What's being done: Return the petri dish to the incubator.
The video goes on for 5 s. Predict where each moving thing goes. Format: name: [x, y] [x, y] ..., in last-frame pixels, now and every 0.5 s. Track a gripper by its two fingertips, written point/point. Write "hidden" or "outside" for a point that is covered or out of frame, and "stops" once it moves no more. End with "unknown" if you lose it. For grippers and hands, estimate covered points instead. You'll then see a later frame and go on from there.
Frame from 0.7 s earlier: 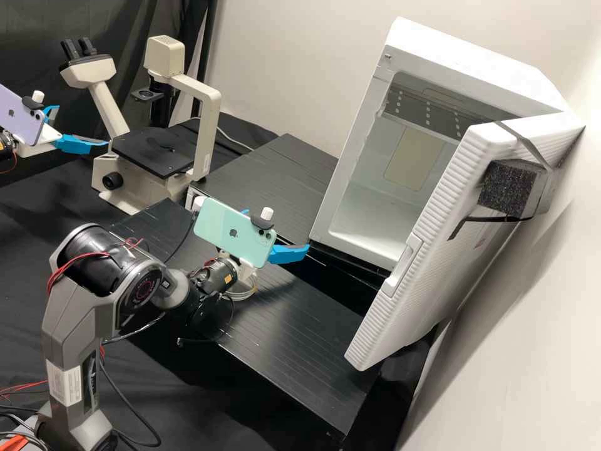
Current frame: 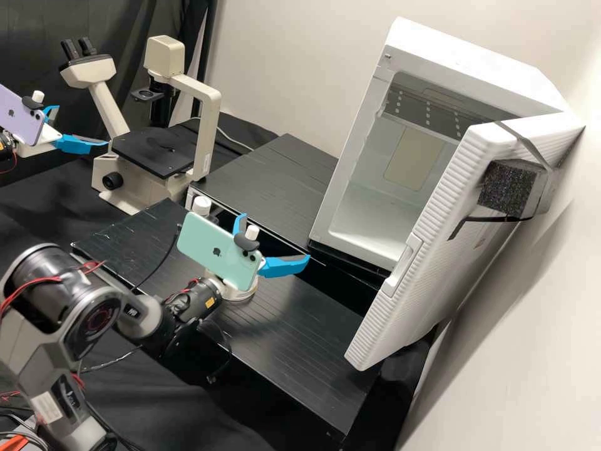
clear petri dish: [233, 280] [233, 280] [233, 280] [233, 280] [233, 280] [232, 279] [233, 277] [243, 277] [282, 279] [339, 261] [374, 236]
robot's right gripper: [305, 260]/[246, 220] [263, 273]/[199, 232] [256, 291]/[196, 248] [248, 304]/[193, 262] [249, 299]/[207, 265] [252, 300]/[211, 265] [252, 299]/[210, 265] [253, 297]/[211, 263] [306, 312]/[265, 272] [358, 279]/[316, 239] [406, 246]/[363, 210]

